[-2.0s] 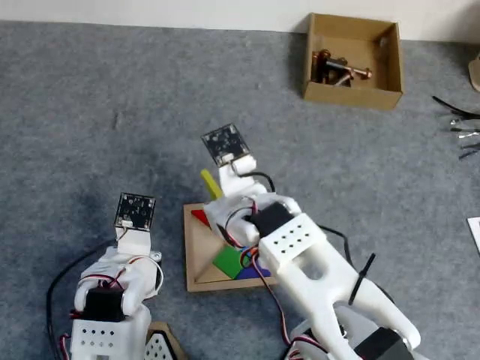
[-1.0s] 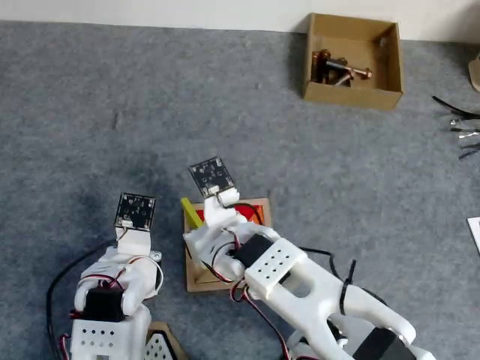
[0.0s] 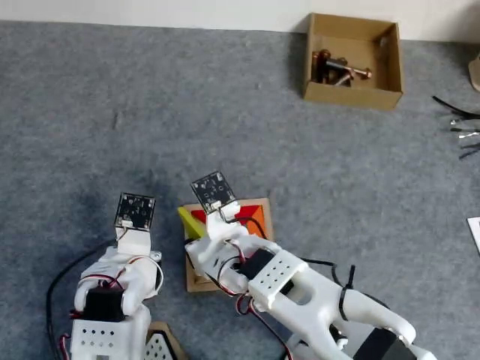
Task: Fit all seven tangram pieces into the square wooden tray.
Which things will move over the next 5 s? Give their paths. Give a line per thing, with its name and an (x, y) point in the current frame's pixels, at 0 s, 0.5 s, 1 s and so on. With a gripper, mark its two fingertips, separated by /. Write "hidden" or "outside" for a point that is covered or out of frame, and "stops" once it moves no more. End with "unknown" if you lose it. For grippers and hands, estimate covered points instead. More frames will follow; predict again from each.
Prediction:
large yellow tangram triangle: (204, 236) (206, 238) (207, 241) (208, 241) (209, 240) (208, 240) (205, 242) (203, 245) (196, 251) stops
right gripper: (197, 244)/(213, 236) (197, 243)/(213, 236) (197, 243)/(213, 236) (199, 238)/(219, 231) (201, 234)/(224, 228) (202, 233)/(224, 228) (202, 233)/(224, 228) (203, 233)/(223, 228) (204, 226)/(223, 220) (202, 238)/(214, 232) (191, 264)/(197, 256)

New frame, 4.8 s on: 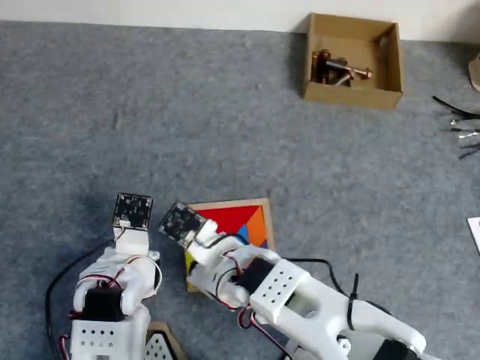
large yellow tangram triangle: (196, 251) (196, 251) (196, 251) (196, 252) (196, 252) (196, 252) (198, 251) (201, 249) (203, 248) stops
right gripper: (196, 265)/(203, 257) (183, 263)/(190, 254) (181, 257)/(188, 250) (180, 252)/(186, 245) (179, 247)/(184, 240) (182, 248)/(187, 242) (186, 250)/(192, 243) (192, 251)/(197, 244) (198, 252)/(203, 246) stops

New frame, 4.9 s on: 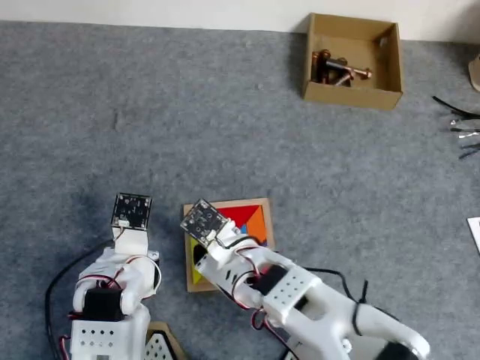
right gripper: (197, 252)/(202, 245) (205, 245)/(211, 239) (209, 246)/(215, 240) (234, 229)/(241, 224) (263, 214)/(271, 210) (297, 211)/(306, 208) (300, 222)/(309, 220) (311, 227)/(320, 225) (325, 221)/(334, 220) (327, 219)/(335, 218) (312, 232)/(320, 231)

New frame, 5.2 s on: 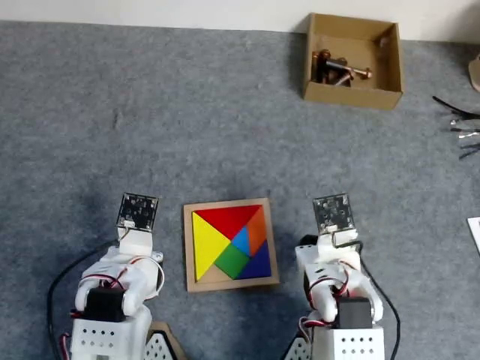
right gripper: (305, 239)/(313, 238) (310, 239)/(318, 238) (315, 244)/(323, 244) (315, 251)/(323, 250) (315, 253)/(323, 252) stops

